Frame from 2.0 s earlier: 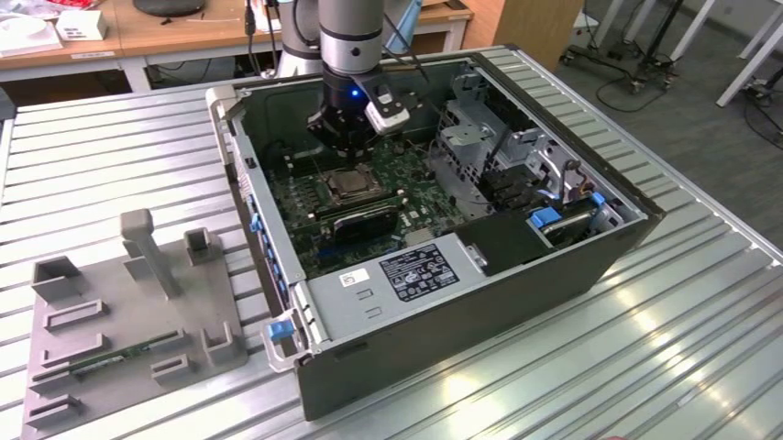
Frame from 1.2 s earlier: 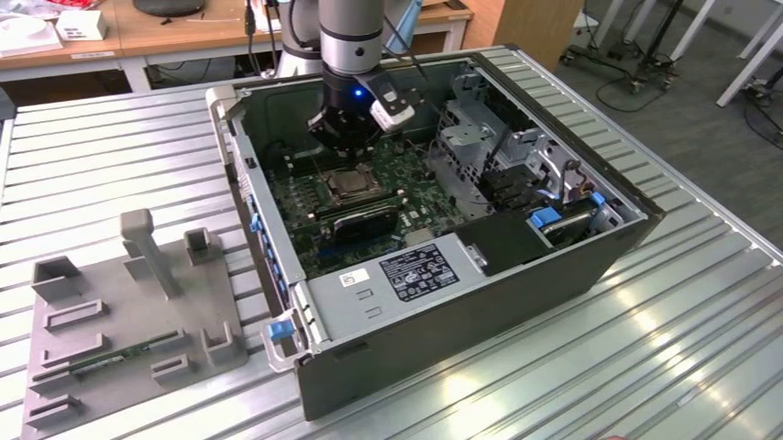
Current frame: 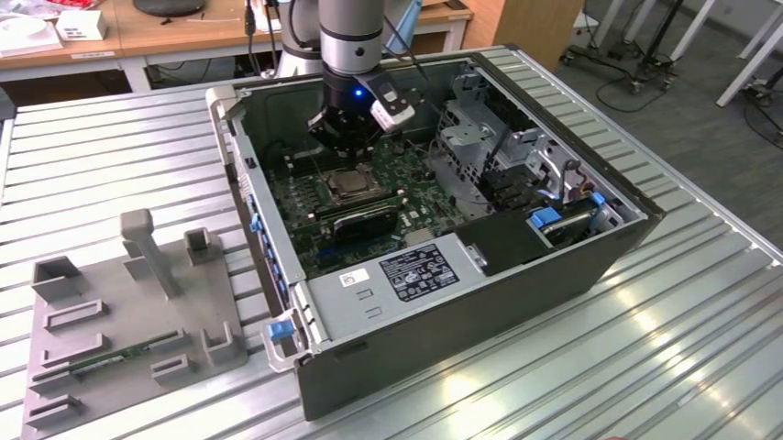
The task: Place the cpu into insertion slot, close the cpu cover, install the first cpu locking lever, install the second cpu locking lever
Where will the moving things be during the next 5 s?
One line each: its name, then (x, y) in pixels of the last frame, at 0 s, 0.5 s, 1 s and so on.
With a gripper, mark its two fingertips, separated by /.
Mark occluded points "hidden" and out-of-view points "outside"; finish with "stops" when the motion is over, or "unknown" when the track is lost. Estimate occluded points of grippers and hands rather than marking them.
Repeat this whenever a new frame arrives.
gripper: (352, 167)/(352, 167) (352, 167)/(352, 167) (352, 167)/(352, 167) (352, 167)/(351, 167) (351, 168)/(350, 168) (347, 169)/(347, 170) (344, 172)/(343, 172) (340, 174)/(340, 174) (339, 177)/(339, 177) stops

